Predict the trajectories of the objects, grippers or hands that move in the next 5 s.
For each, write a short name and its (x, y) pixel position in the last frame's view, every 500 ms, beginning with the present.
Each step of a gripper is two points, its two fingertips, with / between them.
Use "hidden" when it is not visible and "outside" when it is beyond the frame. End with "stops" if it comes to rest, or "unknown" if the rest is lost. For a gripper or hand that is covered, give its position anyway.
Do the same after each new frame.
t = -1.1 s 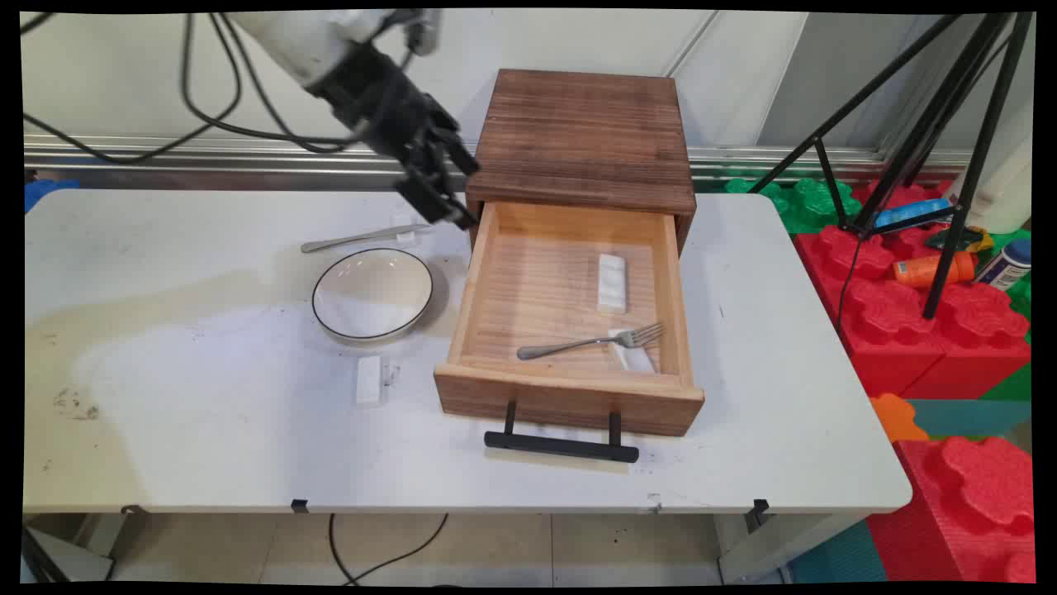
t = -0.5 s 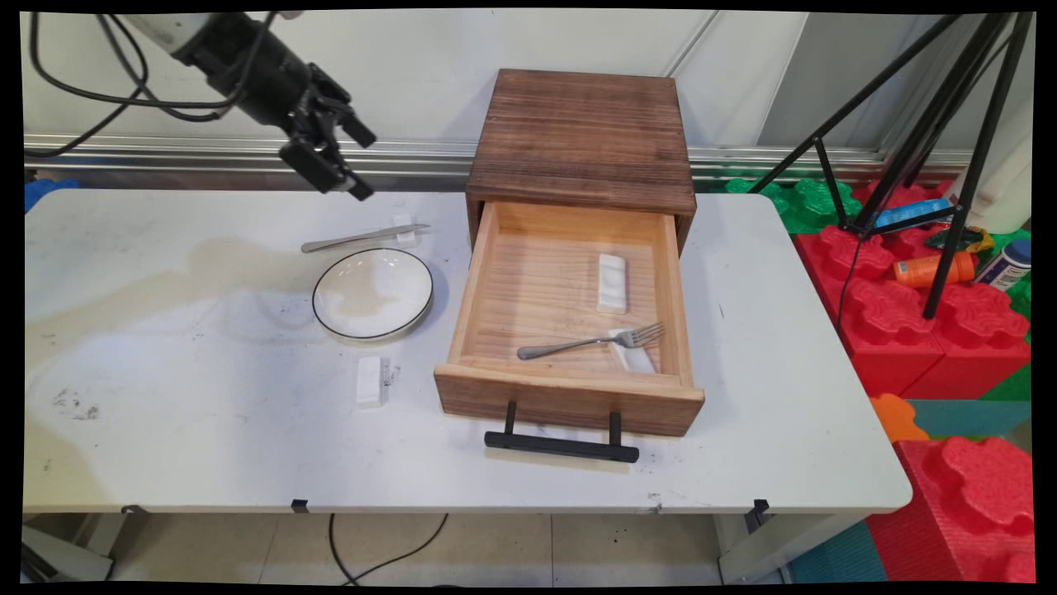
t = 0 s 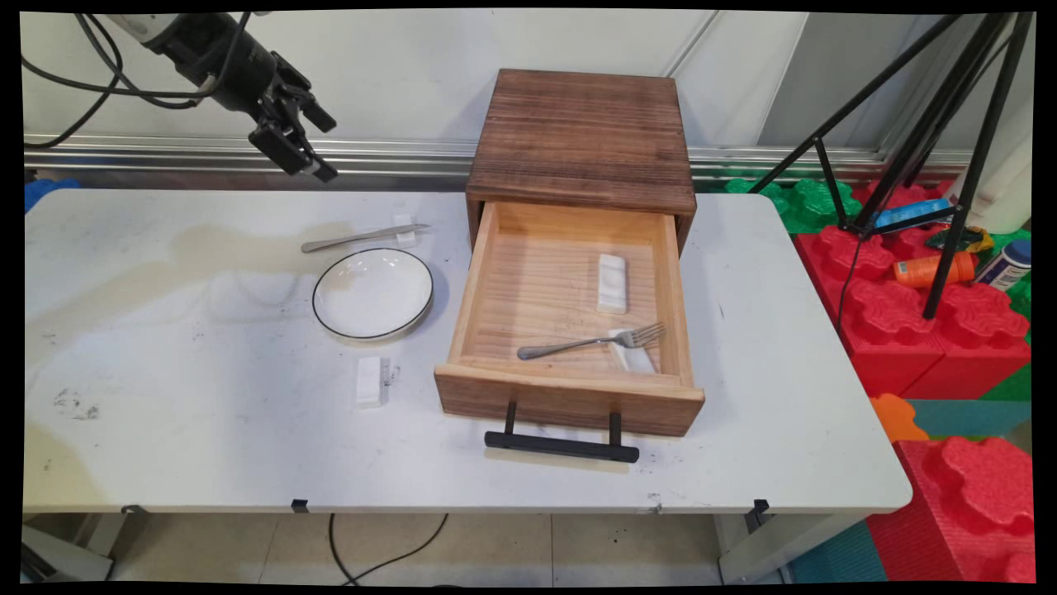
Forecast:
silver table knife: (365, 238) (365, 238) (365, 238) (365, 238) (365, 238) (365, 238) (365, 236) (363, 228) (356, 210) (359, 171) (392, 143)
black robot gripper: (330, 177)/(332, 126) (322, 170)/(321, 122) (327, 187)/(327, 142) (344, 208)/(346, 167) (361, 230)/(363, 190) (368, 241)/(371, 205) (370, 242)/(373, 219) (367, 233)/(369, 224) (361, 214)/(364, 206) (363, 175)/(367, 166) (395, 149)/(400, 139)

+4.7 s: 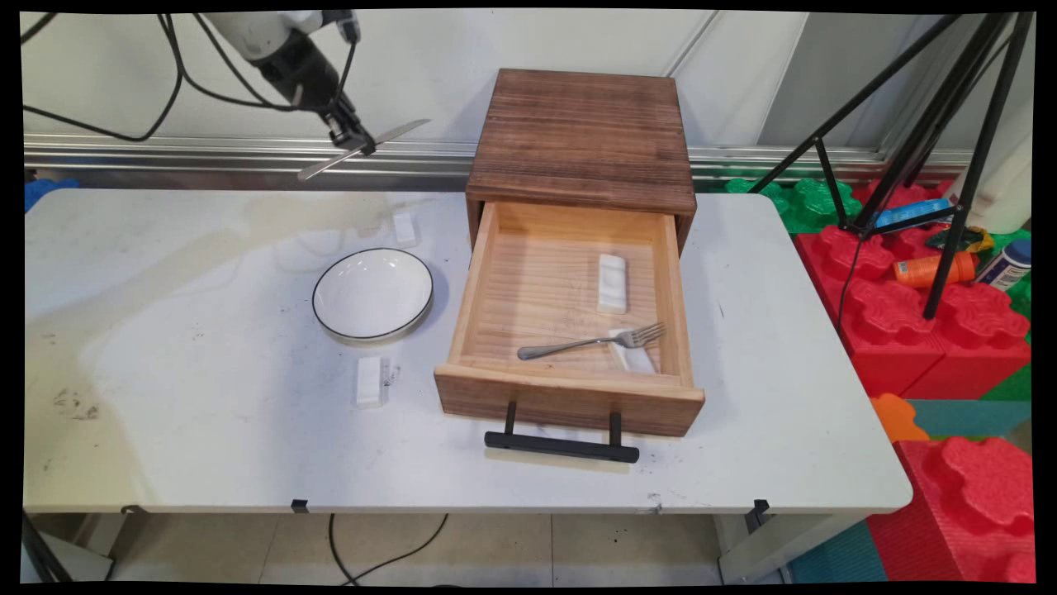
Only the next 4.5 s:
silver table knife: (363, 149) (418, 138) (477, 140) (534, 164) (573, 192) (581, 221) (576, 244) (572, 260) (570, 270) (570, 275)
black robot gripper: (367, 154)/(372, 144) (420, 144)/(425, 135) (479, 148)/(484, 137) (534, 173)/(539, 161) (572, 200)/(576, 190) (581, 228)/(583, 218) (576, 251)/(579, 241) (575, 267)/(577, 257) (575, 277)/(576, 267) (575, 288)/(576, 259)

